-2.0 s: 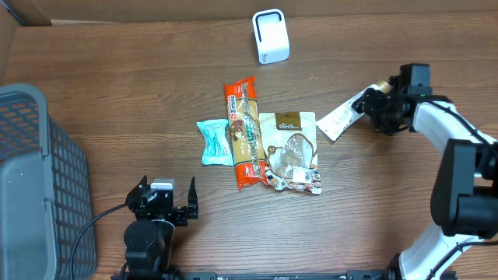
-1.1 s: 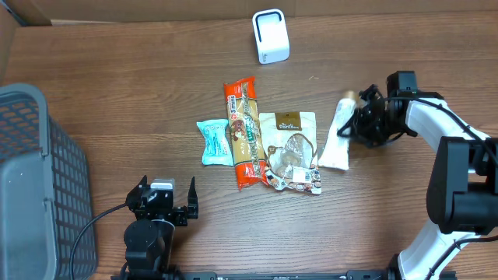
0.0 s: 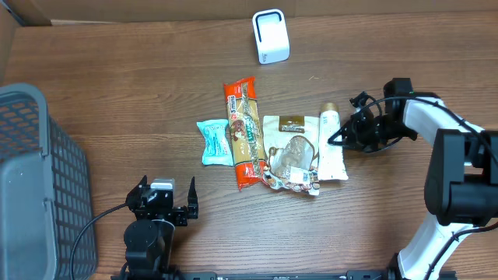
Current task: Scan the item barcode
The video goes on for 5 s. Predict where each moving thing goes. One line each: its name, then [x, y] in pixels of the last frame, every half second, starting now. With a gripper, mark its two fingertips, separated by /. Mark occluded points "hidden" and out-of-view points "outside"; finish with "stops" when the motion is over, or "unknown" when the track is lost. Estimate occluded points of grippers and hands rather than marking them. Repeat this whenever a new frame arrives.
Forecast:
white tube with gold cap: [331, 143] [327, 125] [321, 104] [311, 74] [301, 44] [295, 18] [293, 17] [289, 31] [334, 60] [379, 88] [407, 109]
robot's right gripper: [331, 142]/[332, 143] [342, 106]/[342, 106] [317, 112]/[318, 111] [300, 104]/[301, 104] [297, 41]/[298, 40] [299, 23]/[299, 22] [295, 23]/[295, 22] [295, 37]/[295, 36] [381, 17]/[382, 17] [404, 80]/[405, 80] [406, 109]/[411, 118]

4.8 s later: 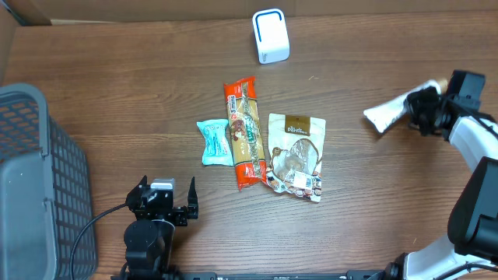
white tube with gold cap: [406, 105] [408, 116] stops
beige and brown snack pouch: [296, 156] [296, 156] [296, 156] [296, 156] [296, 156] [296, 156] [294, 153] [302, 140] [303, 146] [300, 154] [310, 152]
robot's right gripper: [407, 104]/[407, 105] [397, 121]/[408, 135] [343, 117]/[361, 122] [315, 155]/[331, 157] [313, 164]/[323, 165] [316, 165]/[319, 165] [316, 162]/[316, 162] [328, 128]/[328, 128] [317, 163]/[323, 166] [296, 136]/[317, 129] [278, 157]/[295, 143]

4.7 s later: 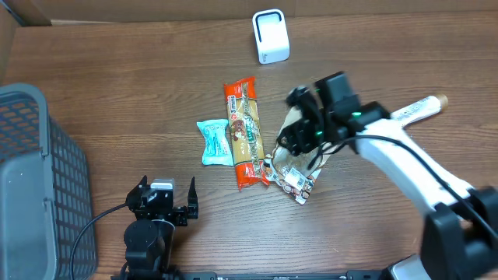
beige and brown snack pouch: [300, 154] [318, 150] [336, 146] [339, 145] [329, 141] [321, 136] [315, 131] [311, 131] [310, 134] [308, 138] [304, 142]
robot's right gripper: [279, 144]/[297, 131] [282, 148]/[300, 135] [314, 130]/[337, 130] [324, 144]/[353, 146] [333, 172]/[357, 173] [291, 153]/[314, 155] [277, 100]/[298, 82] [320, 92]/[340, 78] [321, 133]/[339, 126] [309, 126]/[328, 121] [296, 128]/[310, 123]

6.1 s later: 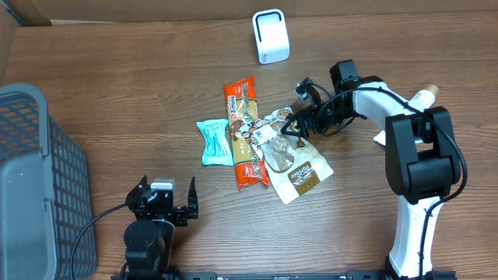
beige and brown snack pouch: [290, 156] [289, 159] [283, 179] [284, 178] [288, 143] [289, 145] [289, 147] [294, 149] [296, 146] [296, 145] [294, 142]
robot's right gripper: [283, 133]/[293, 125] [282, 139]/[290, 130] [277, 156]/[280, 154] [290, 155]/[290, 155] [296, 118]/[296, 118] [296, 121]/[296, 121] [295, 122]/[295, 122] [303, 124]/[303, 124] [307, 120]/[307, 120] stops

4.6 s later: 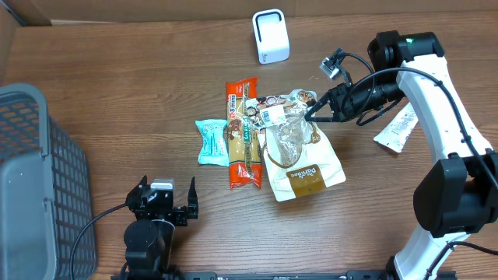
beige and brown snack pouch: [296, 145] [293, 139] [294, 107] [298, 49] [296, 22] [301, 17] [320, 26] [347, 41] [374, 56] [394, 94] [389, 116]
robot's right gripper: [307, 120]/[307, 120] [305, 117]/[305, 117] [308, 94]/[308, 94] [302, 35]/[302, 35] [292, 11]/[292, 11] [297, 11]/[297, 11] [294, 16]/[294, 16] [295, 20]/[295, 20] [360, 21]/[360, 21] [420, 83]/[420, 83] [420, 102]/[426, 105]

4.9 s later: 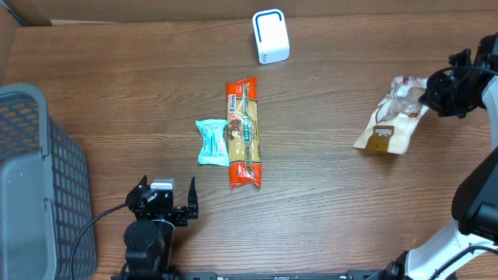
beige and brown snack pouch: [395, 115] [365, 119] stops
orange spaghetti packet: [244, 133] [244, 133] [244, 133] [244, 133] [242, 133] [242, 135] [263, 137] [281, 130] [272, 149] [269, 152] [269, 152]
robot's right gripper: [420, 100]/[423, 102] [420, 106]/[429, 111] [318, 94]/[340, 98] [252, 129]/[274, 127] [239, 133]/[258, 132] [244, 135]/[245, 135] [275, 129]/[276, 129] [286, 129]/[286, 129] [248, 170]/[258, 163] [260, 128]/[283, 118] [276, 142]/[294, 133]

